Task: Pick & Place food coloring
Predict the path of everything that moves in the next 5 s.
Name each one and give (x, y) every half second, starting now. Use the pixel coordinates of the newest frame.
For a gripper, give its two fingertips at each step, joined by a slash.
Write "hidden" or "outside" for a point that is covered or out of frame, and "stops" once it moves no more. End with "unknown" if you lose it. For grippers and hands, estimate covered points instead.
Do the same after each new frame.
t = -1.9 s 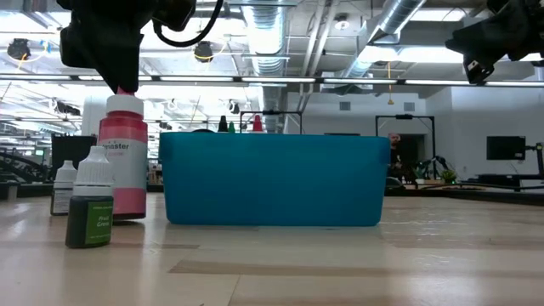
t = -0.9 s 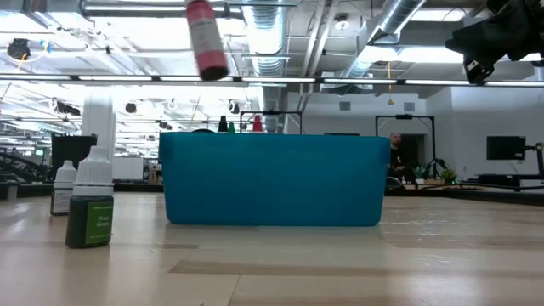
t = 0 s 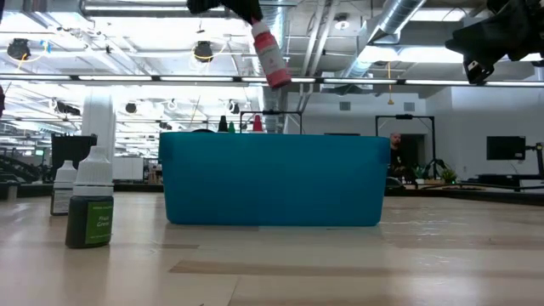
large pink food coloring bottle: (269, 54) (285, 113) (286, 130) (286, 146) (286, 153) (286, 157) (284, 158) stops
robot's left gripper: (257, 21)/(259, 19) (280, 79)/(281, 78) (286, 107)/(287, 106) (284, 112)/(285, 112) (285, 115)/(286, 115) (291, 125)/(292, 124) (280, 127)/(282, 127) (279, 128)/(283, 127) (290, 106)/(295, 103) (241, 52)/(243, 49) (171, 26)/(175, 22)

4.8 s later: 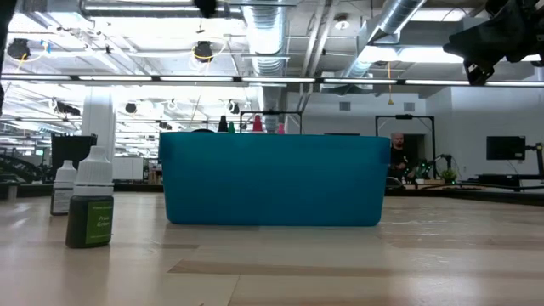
small dark bottle with grey label: (65, 189) (65, 189) (65, 189) (65, 189) (65, 189) (65, 189) (66, 183) (71, 154) (132, 99) (192, 45) hidden
robot's left gripper: (210, 22)/(214, 17) (128, 59)/(133, 56) (95, 113)/(102, 109) (77, 138)/(92, 129) (63, 179)/(78, 174) (60, 199)/(75, 197) (58, 199)/(66, 198) (65, 166)/(71, 165) (173, 41)/(179, 35) (210, 21)/(216, 14) (222, 88)/(228, 83)

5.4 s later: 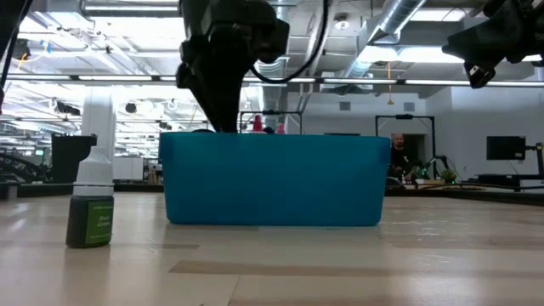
robot's left gripper: (227, 136)/(230, 135) (219, 142)/(217, 143) (209, 160)/(210, 161) (212, 178)/(213, 179) (219, 179)/(221, 181) (218, 178)/(222, 182) (225, 140)/(230, 141) (208, 67)/(217, 56) outside outside (78, 43)/(124, 18)

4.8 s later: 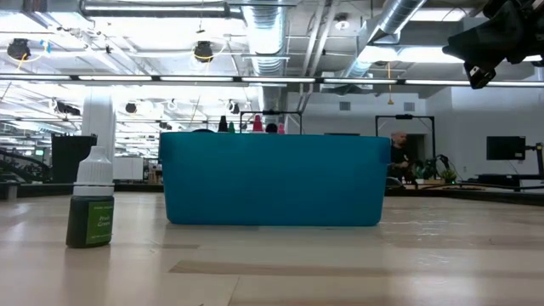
small bottle with green label: (92, 200) (92, 200) (92, 200) (92, 200) (92, 200) (93, 200) (122, 155) (237, 22) (294, 35) (286, 78) (267, 113)
robot's left gripper: outside (62, 135)/(110, 118) (72, 181)/(116, 172) (104, 182)/(143, 176) (91, 226)/(133, 223) (104, 227)/(126, 225) (127, 203)/(146, 200) (263, 34)/(281, 20) (303, 56)/(314, 50) (291, 99)/(301, 96) (268, 127)/(279, 125)

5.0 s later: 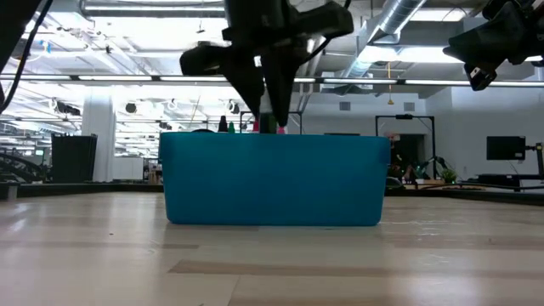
robot's left gripper: (268, 127)/(279, 125) (256, 168)/(268, 168) (259, 203)/(271, 204) (260, 202)/(272, 203) (250, 201)/(261, 202) (242, 201)/(253, 204) (233, 202)/(254, 208) (243, 195)/(266, 200) (241, 193)/(264, 197) (243, 139)/(264, 142) (254, 60)/(271, 58)

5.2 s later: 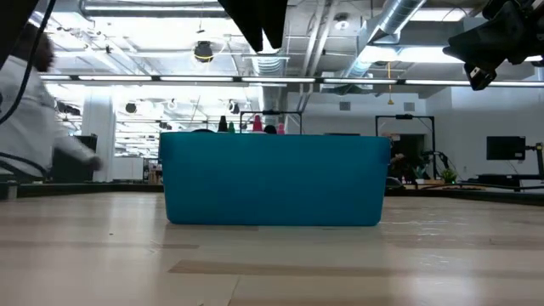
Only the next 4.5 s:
robot's left gripper: (258, 52)/(273, 50) (263, 50)/(278, 51) (261, 51)/(276, 54) (253, 16)/(264, 17) outside outside (159, 28)/(162, 18) (136, 61)/(137, 52) (125, 81)/(125, 72) (121, 82)/(121, 74)
robot's right gripper: (446, 46)/(443, 51) (445, 49)/(442, 55) (428, 58)/(425, 64) (424, 53)/(420, 58) (419, 54)/(416, 59) (392, 55)/(390, 59) (376, 95)/(374, 98) (369, 132)/(366, 137) (373, 165)/(369, 171) (371, 187)/(368, 190)

